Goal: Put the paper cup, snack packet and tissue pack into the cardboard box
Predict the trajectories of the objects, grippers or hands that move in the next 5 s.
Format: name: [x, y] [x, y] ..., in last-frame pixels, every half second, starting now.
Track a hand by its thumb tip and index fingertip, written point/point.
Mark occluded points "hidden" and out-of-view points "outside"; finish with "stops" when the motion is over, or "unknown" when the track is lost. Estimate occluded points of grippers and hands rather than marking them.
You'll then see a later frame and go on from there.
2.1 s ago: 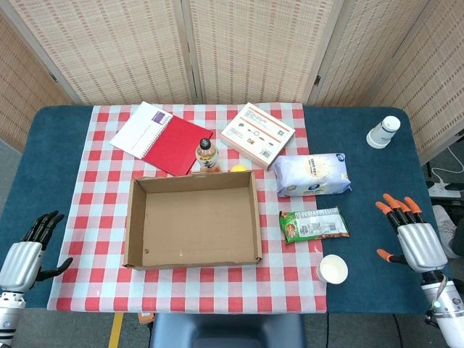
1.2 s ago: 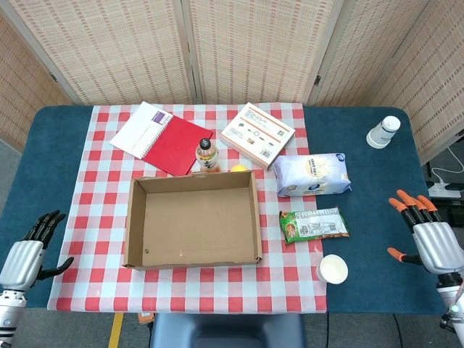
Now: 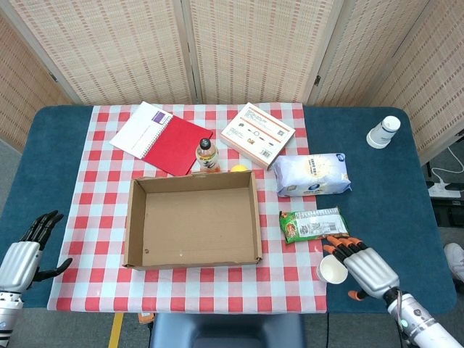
white paper cup: [332, 270] [332, 270] [332, 270] [331, 269] [330, 268] [326, 260] [295, 229] [233, 216] [205, 213] [206, 213] [215, 216]
right robot hand: [349, 293]/[324, 247] [338, 289]/[315, 246] [331, 288]/[313, 252] [327, 285]/[314, 257] [325, 282]/[316, 259] [320, 272]/[313, 250] [292, 244]/[283, 219] [232, 231]/[213, 200] [217, 222]/[190, 181] [259, 214]/[234, 166] [324, 231]/[309, 184]

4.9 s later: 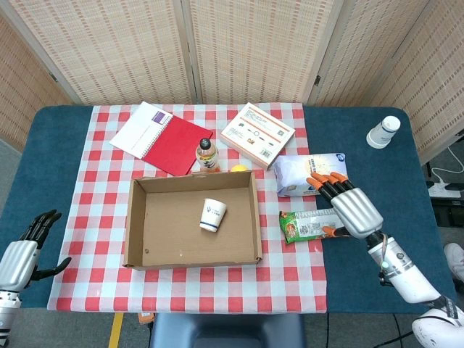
white paper cup: [212, 215] [223, 219] [223, 219] [216, 216] [208, 213] [211, 215] [218, 216] [222, 218] hidden hidden [224, 217]
green snack packet: [313, 225] [313, 225] [313, 225] [313, 225] [313, 225] [315, 232] [305, 224] [258, 208] [196, 223] [189, 231] [189, 231]
left robot hand: [70, 258]/[61, 214] [70, 258]/[61, 214] [69, 257]/[59, 213] [69, 257]/[59, 212] [67, 256]/[57, 212] stops
right robot hand: [323, 228]/[307, 180] [328, 242]/[316, 199] [319, 246]/[307, 204] [317, 244]/[303, 205] [315, 244]/[302, 210] [314, 242]/[307, 216] [306, 233]/[299, 210] [262, 218]/[253, 195] [200, 231]/[184, 203] [204, 227]/[173, 183] [261, 205]/[235, 157]

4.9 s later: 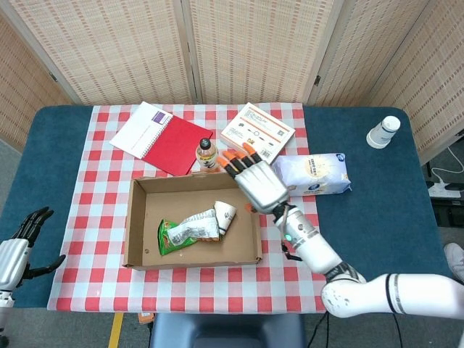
white paper cup: [224, 217] [224, 217] [224, 217] [224, 217] [224, 217] [224, 217] [224, 217] [224, 217] hidden hidden [242, 213]
pale blue tissue pack: [312, 175] [312, 175] [312, 175] [312, 175] [312, 175] [311, 172] [288, 164] [225, 190] [190, 216] [191, 225] [201, 228]
right robot hand: [246, 207]/[218, 159] [318, 198]/[303, 149] [329, 191]/[316, 145] [321, 189]/[308, 146] [317, 191]/[306, 151] [316, 187]/[308, 153] [295, 181]/[285, 144] [242, 205]/[222, 166] [207, 229]/[184, 192] [205, 227]/[177, 186] [253, 202]/[224, 152]

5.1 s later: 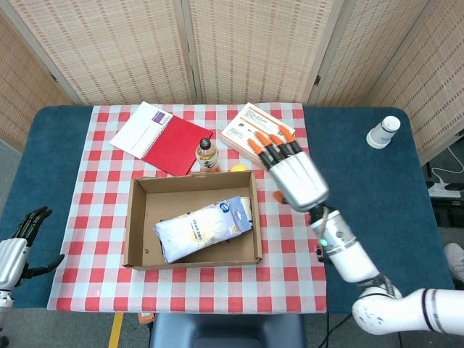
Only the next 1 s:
right robot hand: [275, 194]/[249, 141] [362, 196]/[356, 142] [405, 204]/[407, 152]

